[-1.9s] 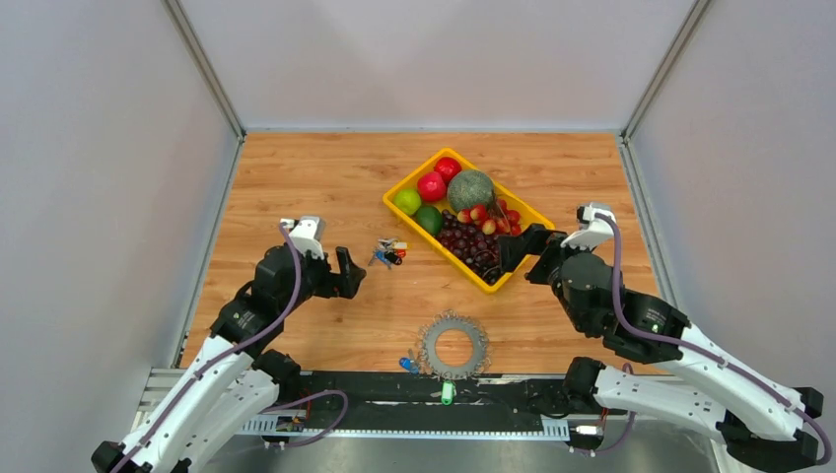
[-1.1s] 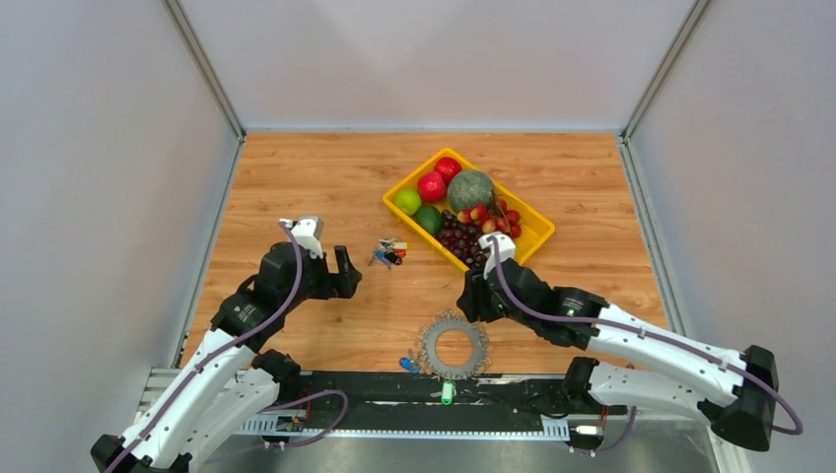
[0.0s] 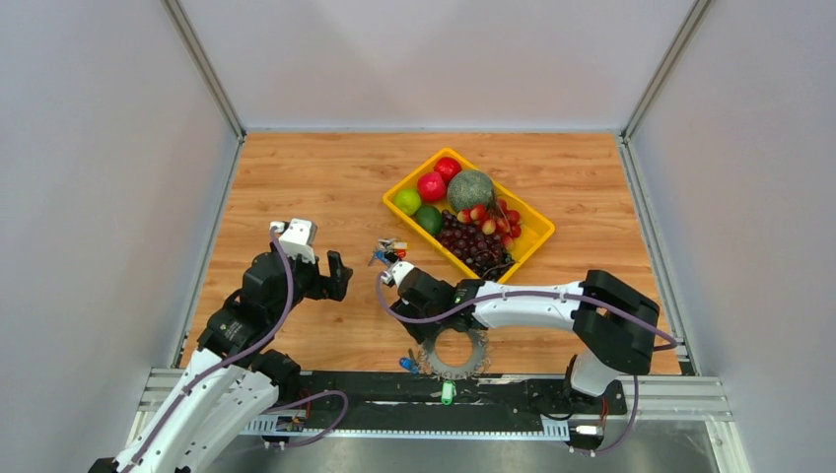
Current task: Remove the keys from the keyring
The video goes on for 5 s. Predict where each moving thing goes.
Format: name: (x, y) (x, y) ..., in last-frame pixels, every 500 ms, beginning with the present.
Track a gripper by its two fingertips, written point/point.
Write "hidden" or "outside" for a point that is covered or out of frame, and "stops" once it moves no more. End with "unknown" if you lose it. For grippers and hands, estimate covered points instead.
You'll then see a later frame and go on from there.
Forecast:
large metal keyring disc: (453, 348) (452, 350) (443, 353) (430, 289) (438, 278) (442, 272) (445, 276) (443, 279) (443, 279) (444, 278) (418, 291)
key with blue tag: (408, 363) (408, 363) (405, 363) (413, 294) (418, 288) (420, 285) (424, 295) (422, 298) (421, 298) (421, 297) (404, 286)
key with green tag: (447, 392) (447, 393) (437, 397) (418, 297) (423, 288) (426, 293) (433, 310) (432, 313) (433, 309) (437, 305) (416, 316)
robot's left gripper: (314, 262)/(350, 270) (313, 262)/(350, 270) (324, 263)/(358, 273) (353, 263)/(382, 275) (379, 263)/(399, 286) (400, 265)/(412, 301) (412, 277)/(420, 312) (416, 281)/(422, 309) (420, 294)/(421, 305) (422, 302)/(422, 302) (411, 288)/(411, 288)
robot's right gripper: (411, 331)/(424, 316) (421, 334)/(430, 324) (423, 315)/(423, 315) (445, 273)/(445, 272) (459, 250)/(459, 250) (456, 240)/(456, 240) (452, 240)/(452, 240) (446, 244)/(446, 244) (446, 244)/(446, 244) (447, 244)/(447, 244) (460, 258)/(467, 252)

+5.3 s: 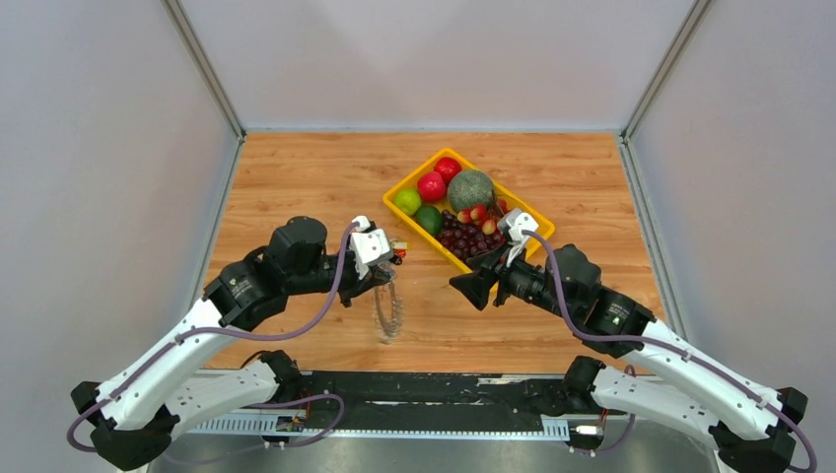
large metal keyring disc: (387, 307) (370, 298) (367, 301) (377, 307) (387, 309) (383, 313) (384, 310) (378, 301) (369, 293) (380, 283) (381, 293)
key with blue tag: (384, 274) (370, 274) (356, 281) (352, 288) (363, 289) (372, 286) (376, 282) (372, 277) (365, 272) stops
key with green tag: (389, 332) (378, 310) (382, 320) (416, 318) (421, 314) (407, 299) (396, 293) hidden hidden hidden hidden
robot's left gripper: (388, 279)/(388, 279) (364, 282)/(364, 282) (363, 278)/(363, 278) (371, 283)/(371, 283) (376, 284)/(376, 284) (380, 288)/(380, 288) (374, 282)/(374, 282) (358, 264)/(358, 264) stops
robot's right gripper: (451, 279)/(467, 262) (428, 288)/(441, 266) (405, 300)/(412, 283) (390, 302)/(396, 284) (398, 288)/(405, 262) (392, 271)/(401, 250) (386, 290)/(391, 271) (401, 283)/(408, 262) (399, 275)/(409, 256) (377, 310)/(384, 295) (384, 312)/(392, 291)

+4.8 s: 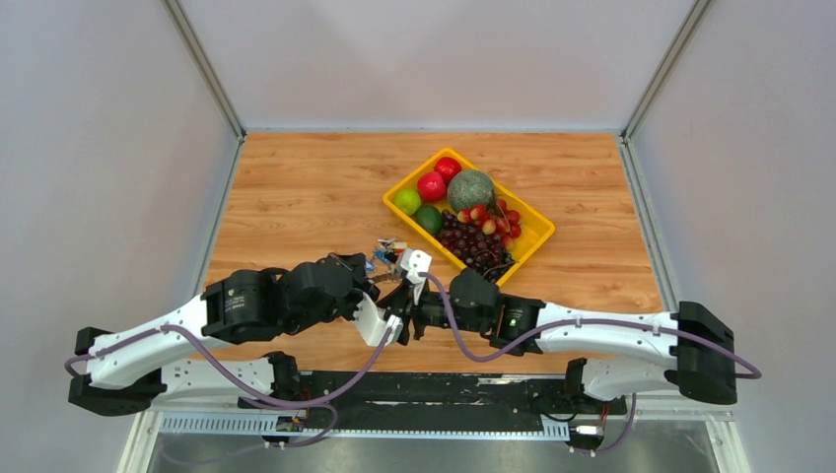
large metal keyring disc: (388, 286) (377, 301) (390, 302) (392, 308) (388, 308) (382, 308) (376, 309) (378, 309) (379, 311) (375, 316) (374, 317)
key with green tag: hidden hidden hidden (426, 323) (415, 307) hidden hidden (414, 325) (410, 331) hidden hidden
robot's left gripper: (362, 259)/(362, 259) (362, 262)/(362, 262) (369, 268)/(369, 268) (375, 275)/(375, 275) stops
robot's right gripper: (369, 322)/(377, 304) (403, 286)/(415, 263) (381, 295)/(391, 270) (373, 299)/(379, 278) (374, 316)/(379, 286) (384, 318)/(388, 291) (395, 265)/(395, 265) (382, 279)/(382, 279) (378, 291)/(380, 284) (370, 298)/(372, 290) (370, 303)/(370, 295)

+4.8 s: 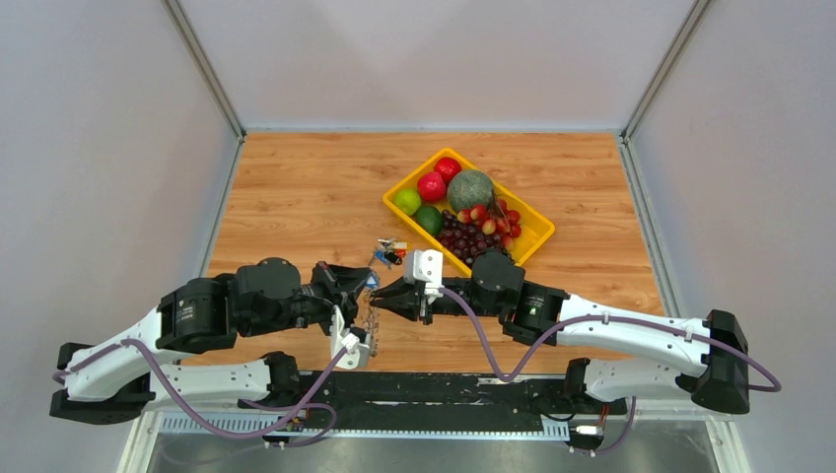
large metal keyring disc: (372, 319) (376, 313) (379, 308) (383, 304) (387, 305) (392, 306) (394, 310) (393, 310) (391, 308) (384, 309) (383, 318)
key with blue tag: (372, 281) (371, 284) (369, 287) (368, 288) (369, 287) (375, 288) (374, 288) (373, 287) (373, 285) (375, 288) (386, 293)
robot's left gripper: (371, 275)/(371, 275) (371, 276)/(371, 276) (366, 278)/(366, 278) (370, 283)/(370, 283) (370, 281)/(370, 281) (377, 284)/(377, 284) (378, 282)/(378, 282) (372, 278)/(372, 278) (373, 279)/(373, 279) (372, 282)/(372, 282) (384, 289)/(384, 289)
robot's right gripper: (370, 301)/(371, 296) (369, 298)/(369, 297) (379, 293)/(379, 293) (382, 288)/(382, 288) (381, 292)/(381, 292) (387, 289)/(387, 289) (386, 295)/(386, 295) (375, 303)/(375, 302) (368, 315)/(372, 292) (405, 313)/(414, 281) (411, 319)/(419, 292)

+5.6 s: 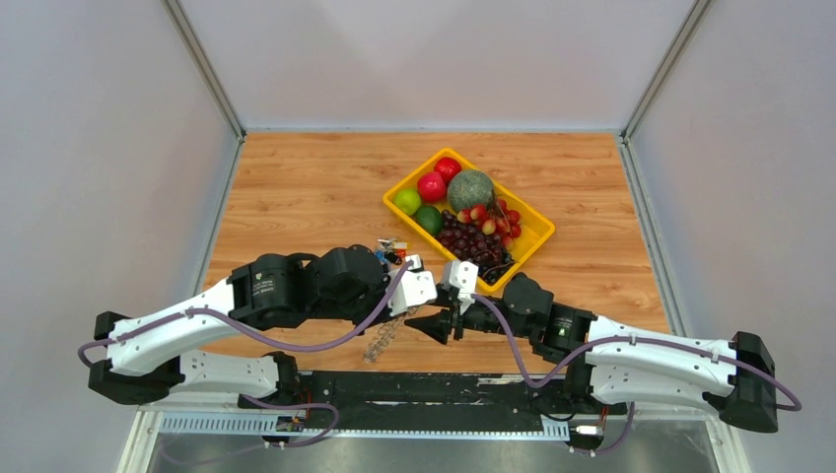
large metal keyring disc: (389, 329) (403, 328) (409, 323) (397, 325) (405, 325) (413, 330) (419, 331) (432, 328) (418, 326) (406, 325) (402, 321)
key with blue tag: (400, 299) (397, 301) (393, 303) (402, 306) (404, 308) (406, 310) (409, 313) (414, 310) (407, 303) stops
key with green tag: hidden hidden hidden hidden hidden hidden hidden hidden (422, 284) (406, 311) (396, 341)
robot's right gripper: (404, 321)/(409, 301) (404, 310)/(404, 309) (414, 302)/(414, 302) (416, 314)/(419, 300) (410, 311)/(412, 305) (417, 305)/(417, 305) (415, 305)/(415, 304) (427, 305)/(427, 305) (430, 307)/(431, 302) (424, 314)/(427, 300) (406, 310)/(408, 299)

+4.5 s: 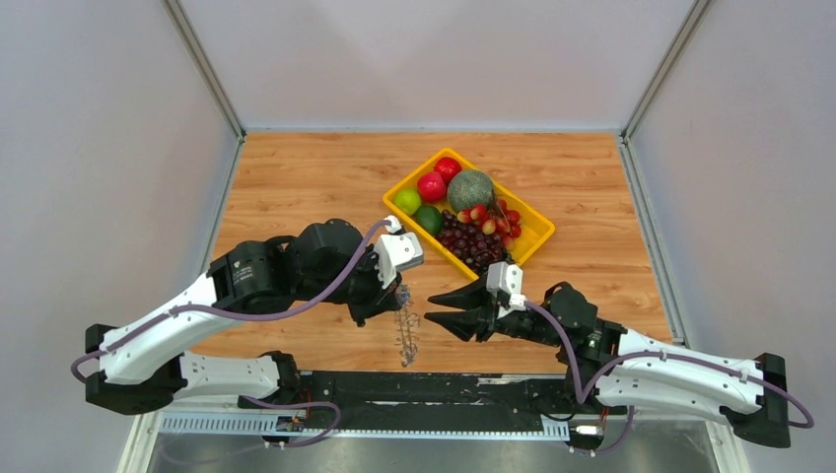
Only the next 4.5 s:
large metal keyring disc: (406, 325) (402, 321) (412, 317) (421, 312) (458, 305) (460, 311) (454, 328) (445, 319) (436, 309) (430, 302)
key with blue tag: (401, 299) (405, 302) (402, 298) (400, 294) (392, 263) hidden hidden hidden hidden (413, 250)
key with green tag: (406, 311) (396, 341) (408, 343) (420, 345) (457, 277) (460, 307) (447, 341) (452, 323) (458, 303) (462, 289)
robot's left gripper: (400, 305)/(400, 305) (403, 308)/(403, 308) (396, 302)/(396, 302) (410, 317)/(410, 317) (385, 277)/(385, 277) (387, 241)/(387, 241) (385, 242)/(406, 244) (353, 223)/(387, 226) (297, 239)/(335, 227) (260, 236)/(300, 223)
robot's right gripper: (424, 314)/(428, 300) (406, 310)/(408, 298) (411, 303)/(411, 303) (420, 296)/(420, 296) (455, 287)/(455, 287) (467, 294)/(467, 294) (464, 305)/(464, 305) (431, 291)/(431, 291) (401, 253)/(436, 238) (512, 195)/(557, 191)

